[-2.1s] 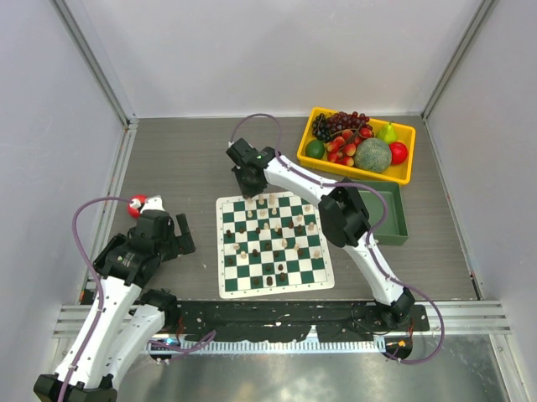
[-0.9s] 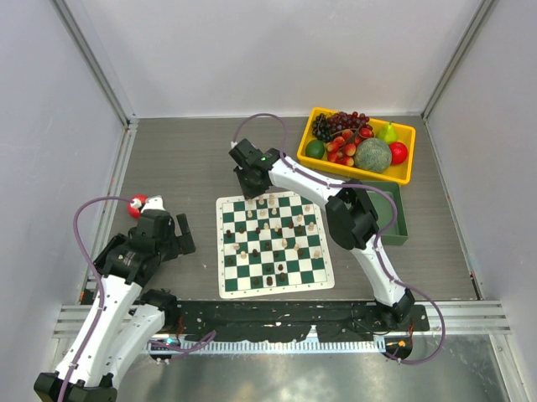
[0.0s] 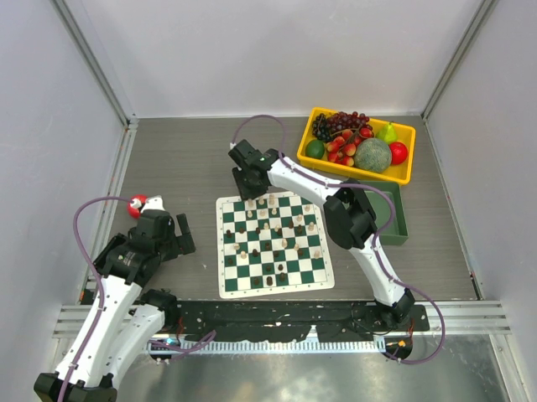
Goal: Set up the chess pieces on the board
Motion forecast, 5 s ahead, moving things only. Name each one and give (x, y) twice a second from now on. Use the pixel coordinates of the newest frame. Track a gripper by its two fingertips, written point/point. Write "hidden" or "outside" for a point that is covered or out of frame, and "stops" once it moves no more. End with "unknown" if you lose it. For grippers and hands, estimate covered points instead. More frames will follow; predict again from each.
light wooden knight: (237, 246) (237, 246) (237, 246) (237, 246) (237, 246) (237, 246) (237, 246) (233, 218) (235, 212) (237, 207) (238, 204)
right gripper: (245, 200)/(255, 198) (238, 201)/(249, 197) (229, 246)/(238, 240) (230, 247)/(239, 241) (231, 247)/(239, 241) (232, 247)/(240, 242) (234, 247)/(238, 244) (231, 218)/(236, 216) (232, 212)/(237, 209) (234, 207)/(239, 204) (234, 204)/(240, 200)

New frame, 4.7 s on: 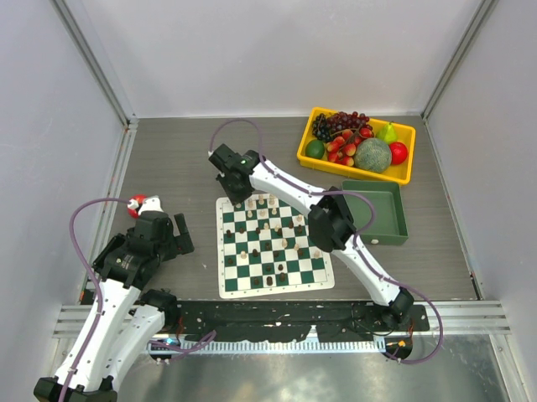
light wooden rook: (243, 255) (243, 255) (243, 255) (243, 255) (243, 255) (242, 252) (239, 245) (235, 237) (231, 221) (227, 204) (227, 204)
right gripper: (235, 204)/(240, 202) (233, 203)/(241, 199) (233, 215)/(243, 210) (238, 253)/(247, 247) (239, 254)/(247, 249) (238, 252)/(245, 247) (235, 245)/(241, 241) (232, 238)/(237, 235) (228, 222)/(233, 219) (225, 205)/(230, 202) (224, 206)/(229, 203)

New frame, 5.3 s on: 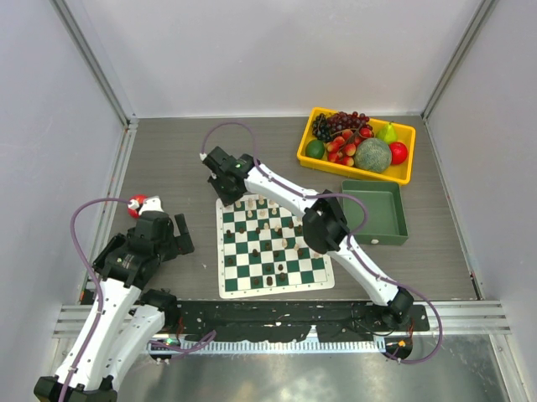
light wooden knight: (284, 243) (284, 243) (284, 243) (284, 243) (284, 243) (284, 243) (286, 238) (291, 216) (297, 195) stops
right gripper: (225, 206)/(230, 203) (222, 208)/(232, 203) (257, 197)/(267, 193) (301, 200)/(312, 198) (295, 223)/(306, 221) (280, 237)/(291, 233) (282, 237)/(290, 234) (288, 215)/(295, 213) (294, 193)/(299, 192) stops

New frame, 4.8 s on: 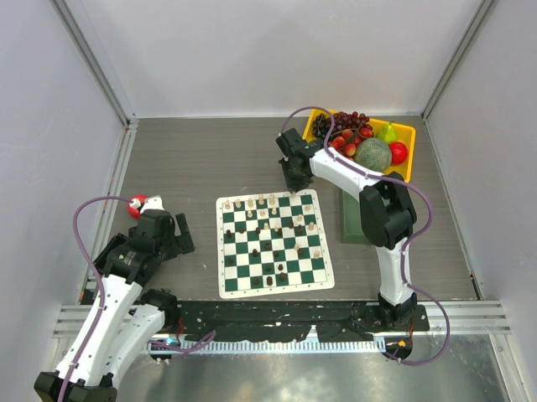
light wooden rook: (316, 253) (316, 253) (316, 253) (316, 253) (316, 253) (316, 253) (316, 245) (316, 221) (315, 200) (308, 196) (306, 196)
right gripper: (291, 192)/(296, 191) (292, 196)/(297, 195) (298, 215)/(305, 213) (304, 233)/(314, 231) (309, 248)/(320, 246) (312, 252)/(321, 251) (312, 245)/(320, 243) (313, 220)/(320, 220) (313, 198)/(318, 198) (305, 194)/(311, 193) (303, 195)/(309, 194)

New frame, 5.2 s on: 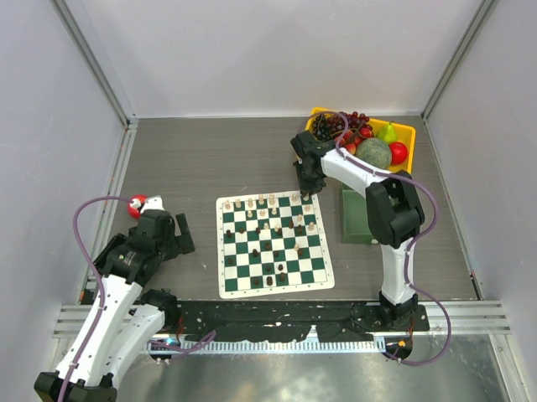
light wooden bishop: (311, 225) (311, 225) (311, 225) (311, 225) (311, 225) (311, 225) (313, 224) (297, 208) (285, 197) stops
right gripper: (304, 196)/(309, 195) (303, 192)/(312, 190) (304, 199)/(314, 197) (306, 215)/(316, 214) (306, 224)/(315, 222) (307, 224)/(315, 223) (310, 223)/(315, 222) (294, 206)/(299, 205) (282, 195)/(287, 195) stops

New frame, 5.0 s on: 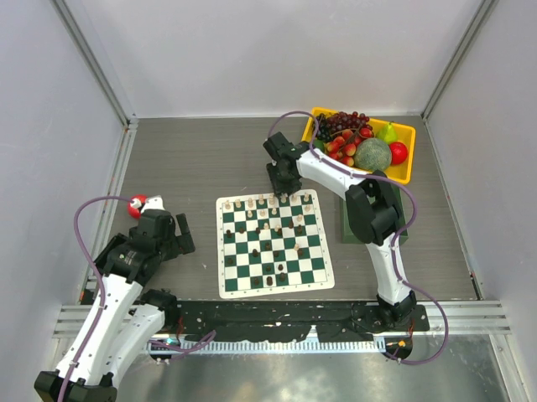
right gripper: (278, 196)/(289, 194) (287, 190)/(297, 188) (297, 214)/(307, 212) (296, 216)/(303, 215) (296, 214)/(301, 213) (295, 209)/(300, 208) (296, 209)/(300, 208) (293, 207)/(303, 204) (290, 223)/(300, 221) (291, 240)/(301, 239) (293, 245)/(300, 243)

